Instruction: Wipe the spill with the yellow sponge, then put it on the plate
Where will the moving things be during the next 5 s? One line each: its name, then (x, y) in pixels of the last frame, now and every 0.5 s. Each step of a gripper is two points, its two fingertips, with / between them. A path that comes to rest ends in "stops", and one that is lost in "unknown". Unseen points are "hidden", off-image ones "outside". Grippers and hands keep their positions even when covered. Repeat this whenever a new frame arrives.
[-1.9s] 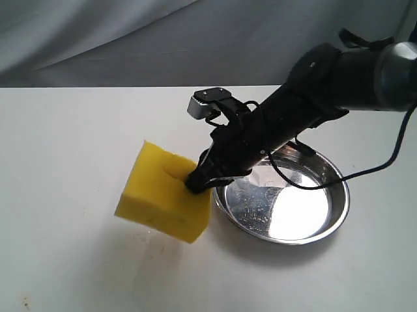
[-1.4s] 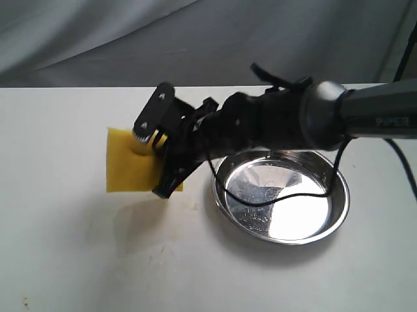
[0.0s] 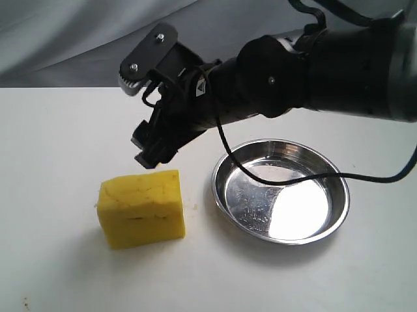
yellow sponge: (141, 210) (140, 215) (151, 216) (163, 240) (172, 255) (175, 255) (175, 253) (171, 238) (167, 218) (175, 236) (143, 311)
robot's right gripper: (138, 141)/(171, 104) (152, 185)/(176, 158) (169, 201)/(180, 185) (193, 230)/(194, 229) (188, 270)/(201, 247) (170, 237)/(191, 205) (174, 251)/(190, 225) (181, 237)/(183, 234) (163, 179)/(164, 177) (183, 230)/(184, 227) outside

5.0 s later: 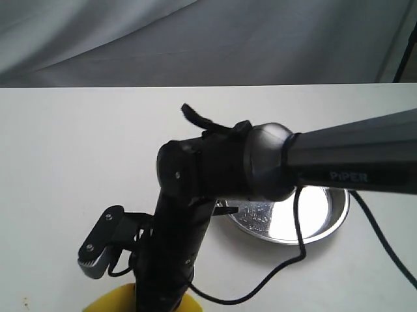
yellow sponge: (143, 311) (147, 233) (162, 276) (169, 238) (143, 263) (129, 282) (141, 243) (88, 305) (111, 270) (144, 173) (216, 108)
robot's right gripper: outside (155, 225)/(156, 223) (167, 252)/(168, 249) (141, 227)/(143, 225) (169, 260)/(170, 258) (138, 259)/(140, 256) (171, 224)/(172, 222) outside (143, 259)/(144, 257) (173, 189)/(174, 187) (229, 93)/(231, 92)

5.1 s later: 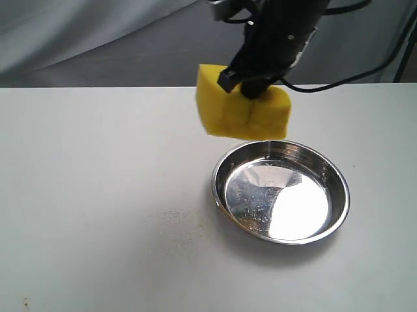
yellow sponge: (242, 104) (310, 162) (296, 180) stops
robot's right gripper: (252, 97)/(253, 96) (314, 154)/(315, 153) (295, 171)/(309, 165) (288, 149)/(319, 138) (415, 177)/(415, 177) outside outside outside outside outside outside

